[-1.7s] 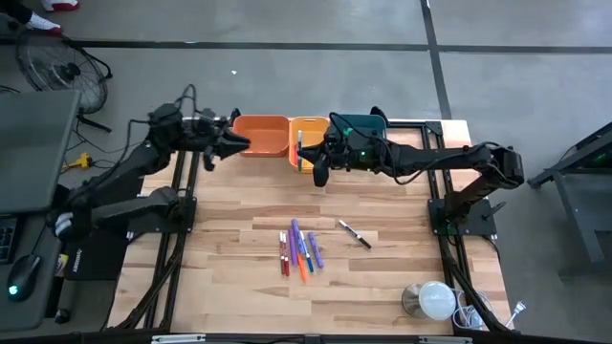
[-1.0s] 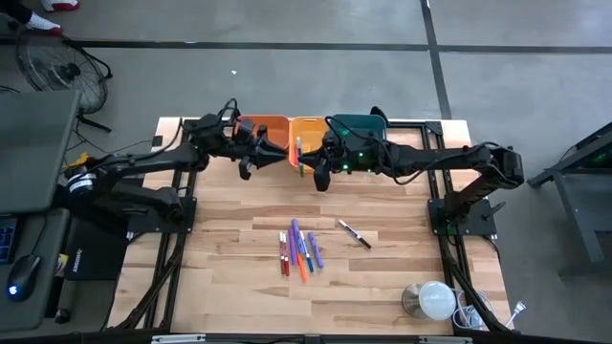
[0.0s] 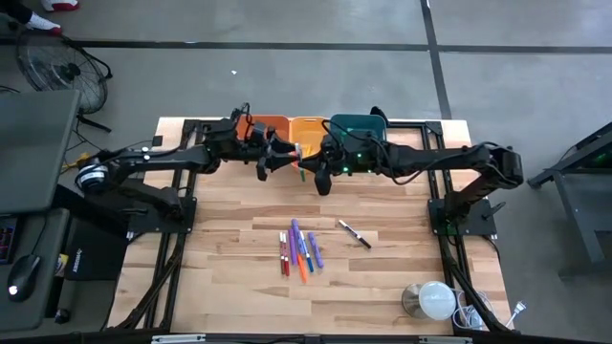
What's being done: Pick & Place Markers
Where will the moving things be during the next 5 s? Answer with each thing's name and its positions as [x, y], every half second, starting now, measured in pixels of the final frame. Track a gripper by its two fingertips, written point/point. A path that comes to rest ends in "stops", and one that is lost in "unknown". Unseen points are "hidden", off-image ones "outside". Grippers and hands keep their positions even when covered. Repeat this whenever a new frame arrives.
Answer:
white marker with green cap: [300, 162] [301, 163] [301, 164] [301, 164] [297, 162] [275, 150] [256, 137] [255, 132] [259, 132] [263, 132] [264, 132]
robot's left gripper: [301, 148]/[300, 158] [308, 153]/[306, 162] [307, 155]/[307, 156] [307, 157]/[307, 158] [307, 158]/[307, 159] [283, 142]/[283, 143] [267, 131]/[267, 132] [262, 134]/[262, 136] [262, 131]/[262, 137] [262, 133]/[263, 141] [265, 136]/[266, 145]
robot's right gripper: [298, 163]/[299, 162] [298, 164]/[298, 163] [299, 165]/[299, 164] [299, 165]/[299, 164] [298, 167]/[301, 161] [313, 170]/[319, 161] [314, 168]/[321, 160] [315, 166]/[322, 158] [316, 167]/[323, 159] [323, 172]/[331, 164] [336, 191]/[344, 183]

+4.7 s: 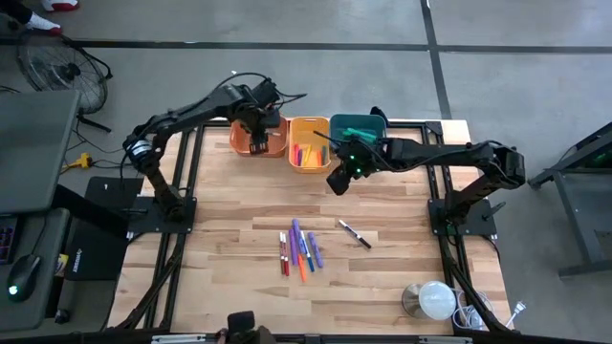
white marker with black cap: [355, 234] [355, 234] [355, 234] [355, 234] [355, 234] [354, 235] [355, 235] [353, 232] [345, 213] [330, 176] [315, 155]
robot's left gripper: [264, 131]/[265, 140] [266, 140]/[267, 149] [261, 158]/[262, 168] [258, 169]/[259, 178] [259, 169]/[260, 178] [259, 169]/[260, 178] [259, 169]/[260, 178] [261, 168]/[262, 177] [269, 167]/[270, 175] [297, 158]/[296, 166] [308, 140]/[307, 149]
robot's right gripper: [328, 178]/[336, 169] [342, 199]/[350, 190] [350, 214]/[357, 203] [354, 238]/[362, 228] [354, 245]/[361, 235] [355, 246]/[359, 240] [356, 244]/[357, 243] [355, 239]/[356, 238] [346, 217]/[346, 216] [330, 183]/[331, 182] [314, 159]/[315, 157]

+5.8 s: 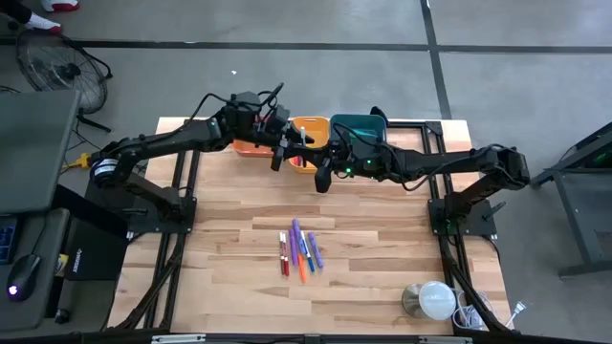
white marker with black cap: [304, 147] [304, 149] [300, 149] [296, 149] [277, 140] hidden hidden hidden hidden [267, 140] [267, 141]
robot's left gripper: [315, 142]/[314, 150] [314, 147]/[314, 149] [314, 149]/[314, 150] [313, 149]/[313, 150] [280, 141]/[280, 142] [265, 134]/[265, 135] [259, 134]/[259, 136] [257, 133]/[257, 135] [263, 135]/[263, 138] [262, 132]/[262, 139] [257, 136]/[259, 145]
robot's right gripper: [302, 154]/[302, 152] [303, 155]/[304, 154] [303, 156]/[304, 155] [303, 161]/[308, 152] [322, 163]/[329, 154] [322, 163]/[330, 155] [323, 163]/[330, 155] [323, 163]/[330, 155] [324, 164]/[331, 156] [324, 164]/[331, 157] [326, 169]/[334, 163]

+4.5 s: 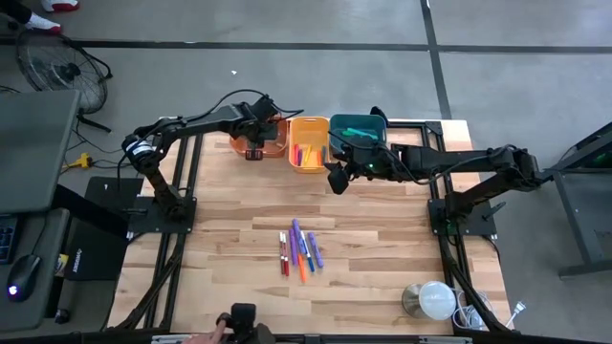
light purple marker: [316, 249] [316, 249] [316, 249] [316, 249] [316, 249] [316, 249] [317, 250] [319, 251] [321, 250] [323, 248] [330, 228]
robot's left gripper: [262, 132]/[262, 139] [257, 136]/[259, 145] [258, 132]/[260, 141] [265, 146]/[265, 157] [264, 154]/[263, 165] [259, 150]/[257, 163] stops
robot's right gripper: [324, 164]/[331, 157] [326, 169]/[334, 163] [319, 184]/[326, 178] [316, 204]/[321, 198] [303, 220]/[310, 214] [311, 243]/[319, 239] [310, 247]/[318, 242] [315, 252]/[323, 248] [321, 251]/[326, 247] [322, 249]/[325, 247] [327, 228]/[330, 226]

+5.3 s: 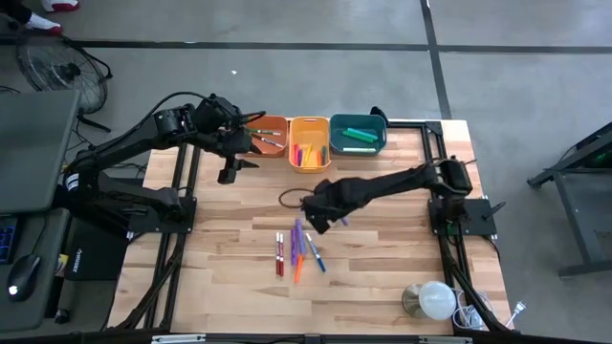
light purple marker: [335, 211] [345, 173] [359, 147] [363, 137] [364, 138] [363, 142] [362, 144] [361, 146] hidden [361, 146] [361, 146]
robot's left gripper: [261, 154]/[258, 166] [263, 151]/[262, 162] [263, 147]/[265, 158] [262, 144]/[264, 155] [263, 148]/[265, 158] [260, 152]/[261, 162] [257, 148]/[257, 158] [251, 163]/[250, 170] [235, 173]/[233, 181] [234, 188]/[229, 196] [232, 194]/[226, 202]
robot's right gripper: [332, 211]/[335, 209] [343, 173]/[344, 170] [354, 150]/[355, 147] [362, 139]/[362, 136] [362, 138]/[362, 135] [359, 143]/[359, 138] [358, 143]/[360, 138] [353, 145]/[356, 141] [332, 184]/[335, 179] [322, 215]/[326, 211] [302, 246]/[303, 245]

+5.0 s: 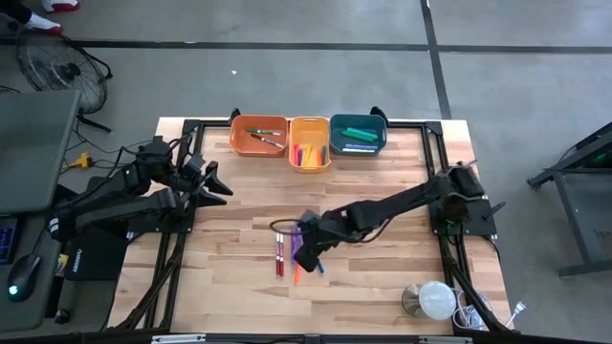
white marker with blue cap: [315, 252] [315, 252] [315, 252] [315, 252] [315, 251] [317, 251] [318, 250] [321, 249] [324, 248] [328, 244] hidden
robot's left gripper: [232, 194]/[226, 203] [232, 197]/[227, 205] [231, 199]/[226, 207] [231, 200]/[226, 207] [231, 201]/[226, 208] [231, 201]/[226, 208] [230, 201]/[226, 209] [230, 202]/[225, 210] [231, 201]/[226, 209] [233, 192]/[231, 200] [249, 180]/[246, 188]
robot's right gripper: [302, 247]/[303, 246] [305, 255]/[308, 252] [308, 251]/[316, 243] [310, 254]/[318, 246] [313, 256]/[322, 247] [320, 254]/[329, 246] [323, 254]/[331, 246] [328, 253]/[330, 252] [328, 253]/[329, 252] [327, 236]/[328, 235] [309, 197]/[310, 196]

